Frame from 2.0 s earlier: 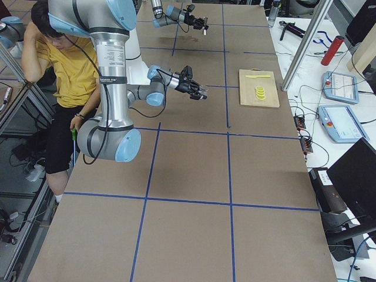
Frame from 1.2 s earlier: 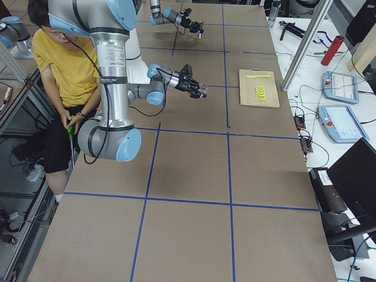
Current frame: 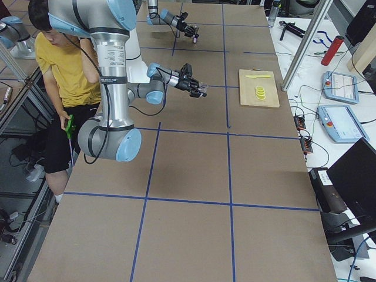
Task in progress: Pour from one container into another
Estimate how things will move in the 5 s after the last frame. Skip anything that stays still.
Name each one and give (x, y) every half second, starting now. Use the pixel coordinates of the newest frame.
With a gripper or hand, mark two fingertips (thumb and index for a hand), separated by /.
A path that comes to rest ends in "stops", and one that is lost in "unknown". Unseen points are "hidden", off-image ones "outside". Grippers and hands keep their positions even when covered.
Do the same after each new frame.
small clear glass: (203, 88) (203, 88) (203, 88) (203, 88) (203, 88) (203, 88) (203, 88) (203, 89) (202, 92) (201, 95) (198, 102)
green-handled reacher tool: (70, 142) (69, 144) (67, 145) (65, 147) (66, 143) (68, 139) (69, 135) (71, 131) stops
hand on the left: (69, 118)/(65, 129) (67, 120)/(63, 131) (65, 121)/(62, 132) (63, 122)/(60, 133) (63, 120)/(61, 131) (63, 118)/(61, 128) (62, 114)/(61, 123) (59, 105)/(59, 110) (78, 89)/(80, 93) (93, 77)/(98, 79) (94, 79)/(99, 82)
hand on the right: (81, 40)/(79, 36) (75, 67)/(75, 69) (69, 95)/(72, 102) (63, 120)/(69, 132) (64, 118)/(68, 131) (66, 121)/(69, 131) (62, 118)/(64, 125) (31, 82)/(29, 87) (23, 68)/(20, 72) (19, 57)/(15, 62) (24, 59)/(21, 64)
robot's left gripper: (198, 38)/(197, 39) (197, 38)/(196, 40) (197, 38)/(195, 40) (197, 36)/(194, 41) (196, 34)/(192, 40) (191, 34)/(186, 38) (188, 30)/(184, 34) (191, 24)/(187, 27) (196, 19)/(193, 22) (205, 19)/(202, 24) (216, 20)/(213, 26)
robot's right gripper: (205, 90)/(206, 96) (205, 90)/(206, 95) (205, 90)/(206, 95) (205, 90)/(206, 95) (205, 89)/(206, 95) (205, 89)/(206, 95) (205, 91)/(206, 96) (205, 91)/(206, 97) (205, 92)/(206, 98) (204, 97)/(204, 103) (201, 103)/(201, 110)

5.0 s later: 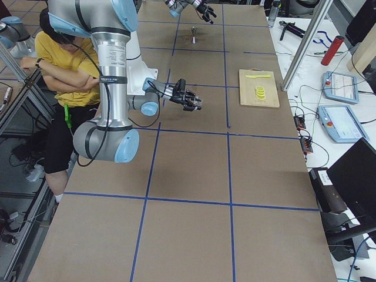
small clear glass: (198, 102) (197, 111) (197, 118) (197, 120) (196, 122) (195, 124) stops
hand on the left: (94, 79)/(99, 82) (94, 78)/(99, 81) (94, 78)/(99, 81) (94, 78)/(99, 81) (94, 78)/(99, 81) (89, 84)/(92, 87) (72, 102)/(72, 106) (59, 116)/(57, 121) (60, 117)/(59, 123) stops
hand on the right: (23, 59)/(21, 64) (26, 61)/(24, 68) (28, 64)/(26, 71) (30, 66)/(27, 75) (30, 67)/(28, 76) (36, 75)/(34, 82) (53, 97)/(54, 103) (66, 114)/(68, 120) (66, 117)/(69, 125) stops
robot's left gripper: (215, 20)/(212, 26) (223, 19)/(220, 25) (225, 17)/(222, 23) stops
robot's right gripper: (201, 103)/(201, 109) (201, 112)/(200, 118) (200, 119)/(200, 125) (200, 120)/(200, 126) (200, 123)/(199, 129) (200, 124)/(199, 130) (200, 122)/(198, 131) (199, 119)/(197, 131) (199, 119)/(197, 130) (194, 119)/(192, 131) (185, 117)/(184, 129)

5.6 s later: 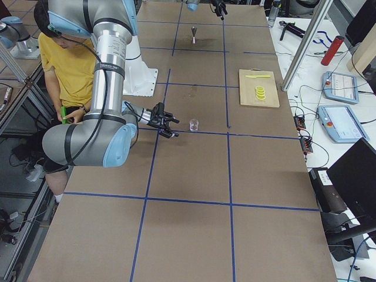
robot's left gripper: (225, 17)/(222, 22) (227, 14)/(223, 20) (231, 5)/(228, 11) outside/(228, 3) outside outside outside outside outside/(213, 1) outside outside
robot's right gripper: (179, 124)/(179, 136) (178, 135)/(178, 148) (184, 147)/(185, 161) (201, 155)/(203, 171) (211, 165)/(215, 183) (212, 161)/(214, 181) (208, 162)/(210, 182) (197, 171)/(198, 192) (196, 171)/(197, 191) (191, 169)/(191, 189) (192, 165)/(193, 185)

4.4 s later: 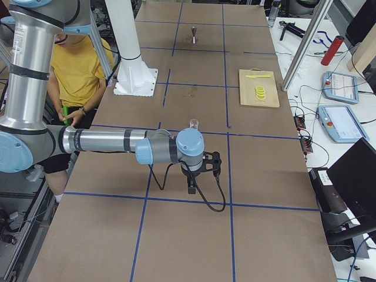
robot's left gripper: outside/(214, 1) outside outside outside outside outside outside outside outside stops
robot's right gripper: (192, 169)/(192, 189) (192, 166)/(192, 186) (194, 158)/(197, 177) (200, 152)/(204, 170) (204, 149)/(208, 166) (201, 155)/(204, 173) (203, 161)/(206, 180) (202, 164)/(206, 183) (198, 173)/(202, 192) (197, 174)/(200, 194) (195, 172)/(198, 192)

